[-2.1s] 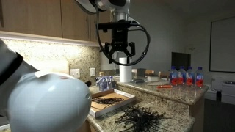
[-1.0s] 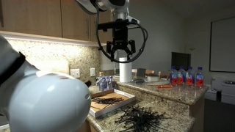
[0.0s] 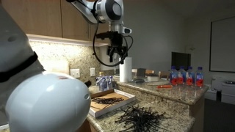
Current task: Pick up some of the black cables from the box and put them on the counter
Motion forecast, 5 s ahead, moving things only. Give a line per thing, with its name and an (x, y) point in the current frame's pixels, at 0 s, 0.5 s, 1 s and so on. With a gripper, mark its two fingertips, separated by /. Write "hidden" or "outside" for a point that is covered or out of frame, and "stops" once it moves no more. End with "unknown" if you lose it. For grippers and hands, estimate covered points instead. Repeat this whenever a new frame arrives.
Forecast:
gripper: (122, 64)/(112, 63) (123, 65)/(113, 63) (116, 70)/(108, 66) (115, 71)/(107, 67) (110, 78)/(103, 74) (110, 86)/(104, 82) (111, 94)/(106, 89) (110, 96)/(106, 91) (110, 99)/(105, 94) (111, 102)/(107, 97) (108, 102)/(104, 97)

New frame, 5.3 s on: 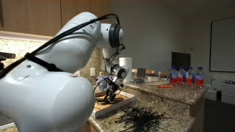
bundle of black cables: (109, 100) (109, 100) (109, 100) (108, 98) (106, 94) (105, 90) (106, 87) (106, 85) (109, 84) (112, 84) (116, 85)
gripper: (107, 103)/(105, 99) (108, 102)/(107, 101) (108, 102)/(108, 101) (105, 100)/(105, 100) (103, 95)/(103, 95) (102, 91)/(102, 91) (102, 89)/(102, 88) (102, 86)/(102, 86) (108, 83)/(108, 83) (112, 82)/(112, 82) (114, 87)/(114, 86)

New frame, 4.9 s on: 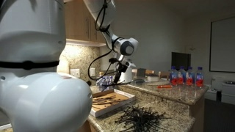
bundle of black cables: (115, 85) (125, 92) (139, 92) (139, 103) (139, 113) (138, 115) stops
gripper: (113, 86)/(113, 85) (122, 93)/(122, 92) (136, 93)/(136, 92) (142, 97)/(143, 96) (141, 107)/(142, 106) (141, 111)/(142, 108) (139, 113)/(142, 105) (135, 110)/(138, 98) (128, 100)/(129, 89) (116, 90)/(115, 82) (110, 76)/(107, 72)

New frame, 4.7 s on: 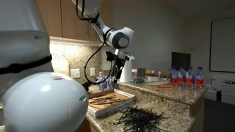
gripper: (115, 83)/(113, 77) (108, 78)/(105, 75) (105, 86)/(104, 82) (103, 88)/(104, 83) (107, 90)/(111, 86) (111, 93)/(117, 90) (116, 97)/(121, 94) (116, 99)/(121, 95) (114, 99)/(119, 96) (116, 102)/(121, 99) (118, 104)/(124, 101)

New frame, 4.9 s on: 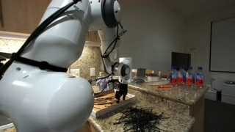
gripper: (118, 103)/(123, 101) (119, 104)/(123, 102) (120, 102)/(121, 102) (118, 102)/(118, 101) (116, 99)/(116, 98) (118, 93)/(119, 93) (128, 99)/(129, 99) (142, 105)/(142, 105) (144, 107)/(146, 106) (139, 106)/(148, 104) (127, 98)/(136, 93)

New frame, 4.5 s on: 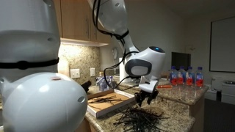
gripper: (140, 106)/(148, 104) (128, 99)/(137, 94) (124, 91)/(128, 85) (118, 92)/(120, 88) (114, 99)/(117, 95) (112, 99)/(114, 96) (106, 102)/(110, 99) (106, 104)/(111, 101) (110, 104)/(116, 102) (112, 105)/(115, 104) (113, 105)/(114, 105)

